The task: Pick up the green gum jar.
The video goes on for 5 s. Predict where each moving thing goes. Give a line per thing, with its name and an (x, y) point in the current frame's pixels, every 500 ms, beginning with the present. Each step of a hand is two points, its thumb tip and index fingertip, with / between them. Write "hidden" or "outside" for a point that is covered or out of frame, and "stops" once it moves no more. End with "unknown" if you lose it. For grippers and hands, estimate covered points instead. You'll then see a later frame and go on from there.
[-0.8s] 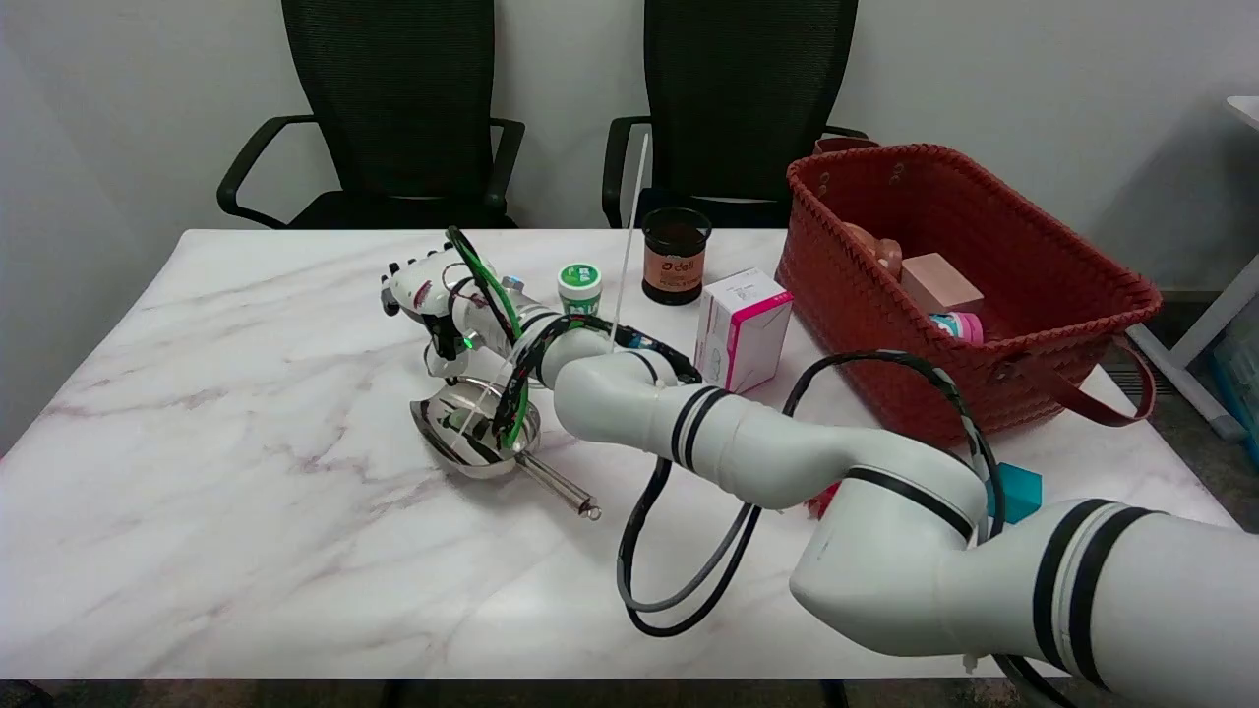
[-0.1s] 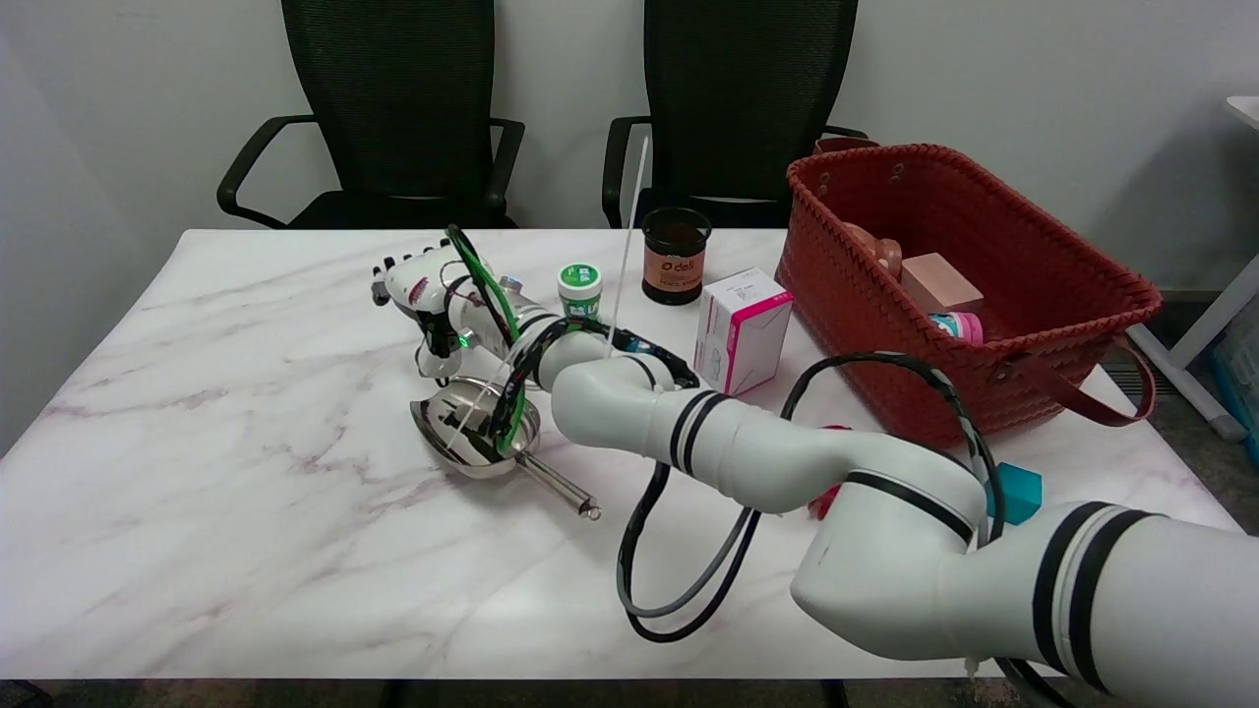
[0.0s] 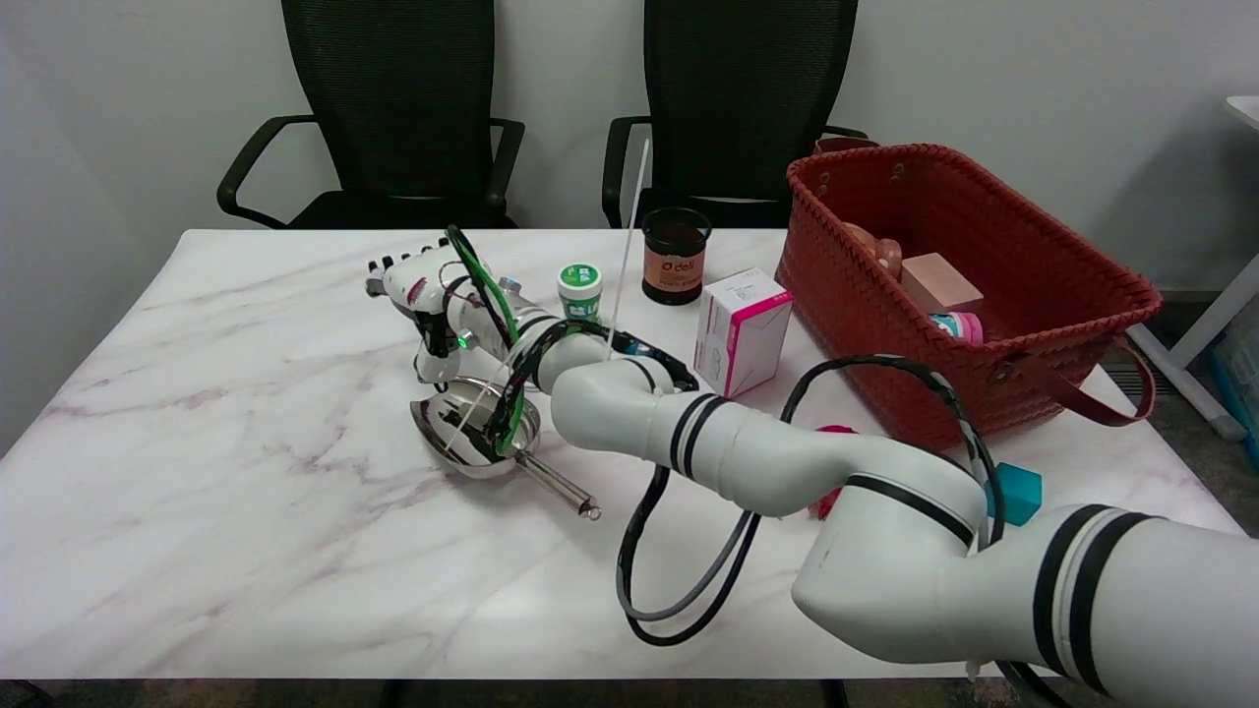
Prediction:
five-fingered robot hand: (425, 372)/(374, 291) (421, 374)/(369, 262) (426, 366)/(383, 224) (445, 338)/(435, 176) (464, 296)/(498, 146) (479, 270)/(547, 143) (494, 244)/(596, 140) (506, 237)/(612, 156) (511, 241)/(616, 174) (511, 252)/(613, 191) (509, 266)/(608, 206)

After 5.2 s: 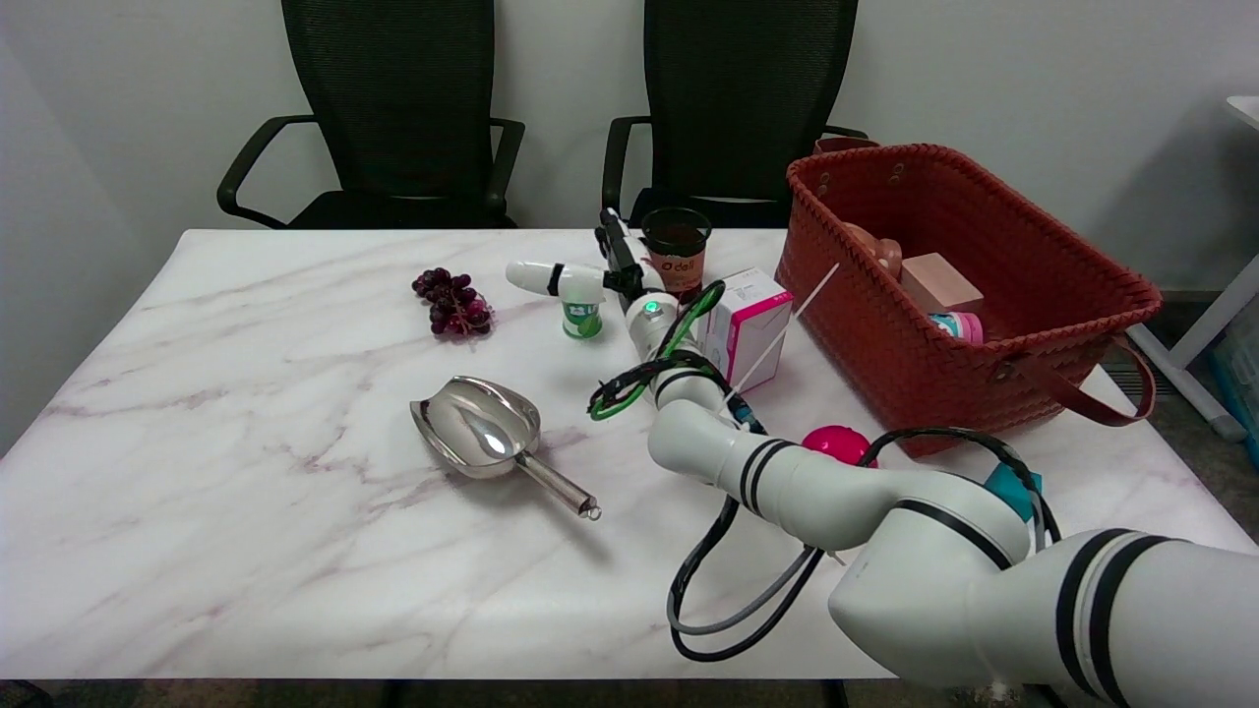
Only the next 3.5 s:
five-fingered robot hand: (508, 271)/(606, 212) (508, 289)/(602, 228) (513, 300)/(603, 243) (520, 302)/(603, 249) (521, 297)/(584, 262) (521, 293)/(559, 289) (524, 280)/(554, 286) (531, 262)/(549, 271)

